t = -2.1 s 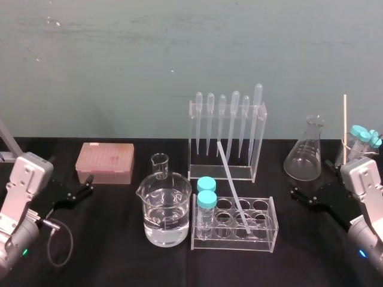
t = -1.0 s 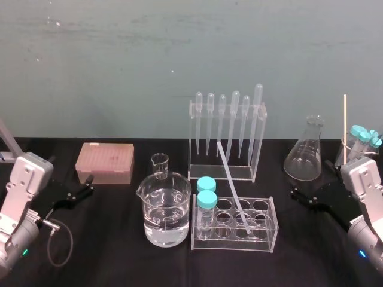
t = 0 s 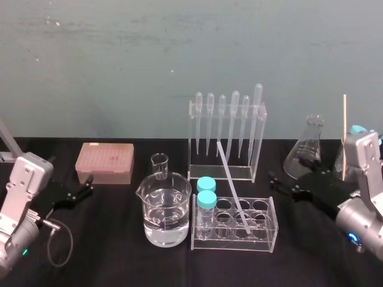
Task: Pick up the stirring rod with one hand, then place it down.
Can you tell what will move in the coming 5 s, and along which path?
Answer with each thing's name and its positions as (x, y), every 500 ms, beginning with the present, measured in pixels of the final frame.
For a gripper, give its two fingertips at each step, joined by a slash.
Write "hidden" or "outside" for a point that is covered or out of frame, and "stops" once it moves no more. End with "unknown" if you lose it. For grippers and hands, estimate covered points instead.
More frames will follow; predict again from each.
translucent white stirring rod: (234, 187) (234, 187) (234, 187) (234, 187) (234, 187) (234, 187) (239, 176) (244, 165) (262, 128) (280, 97) (280, 97)
robot's right gripper: (265, 171)/(295, 157) (225, 166)/(250, 149) (204, 167)/(229, 151) (200, 169)/(224, 153) (204, 165)/(220, 154) (212, 161)/(217, 158) (216, 155)/(218, 154) (230, 143)/(233, 141) (259, 82)/(261, 80) (276, 63)/(278, 62) (274, 64)/(277, 63)

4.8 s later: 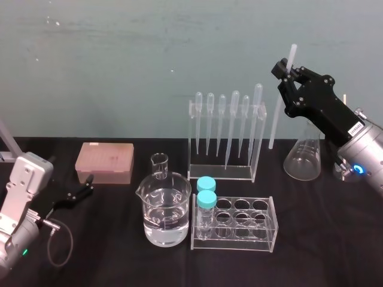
translucent white stirring rod: (281, 96) (279, 98) (278, 101) (278, 102) (278, 103) (278, 103) (277, 104) (274, 108) (263, 131) (250, 160) (244, 174)
robot's right gripper: (275, 64)/(278, 62) (273, 66)/(275, 64) (272, 68)/(274, 67) (272, 69)/(275, 67) (272, 70)/(275, 68) (272, 70)/(274, 68) (271, 72)/(273, 70) (268, 75)/(270, 74) (254, 104)/(256, 102) (241, 132)/(243, 130) (233, 147)/(235, 145)

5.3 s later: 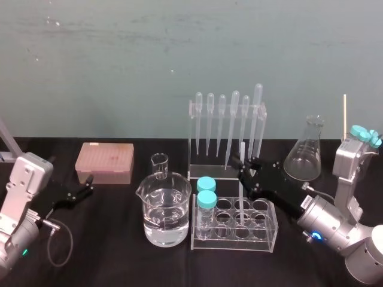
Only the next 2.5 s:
translucent white stirring rod: (242, 184) (241, 188) (229, 190) stops
robot's right gripper: (231, 158)/(233, 156) (230, 162)/(232, 160) (223, 164)/(235, 153) (249, 150)/(275, 137) (291, 167)/(322, 161) (291, 165)/(322, 159)

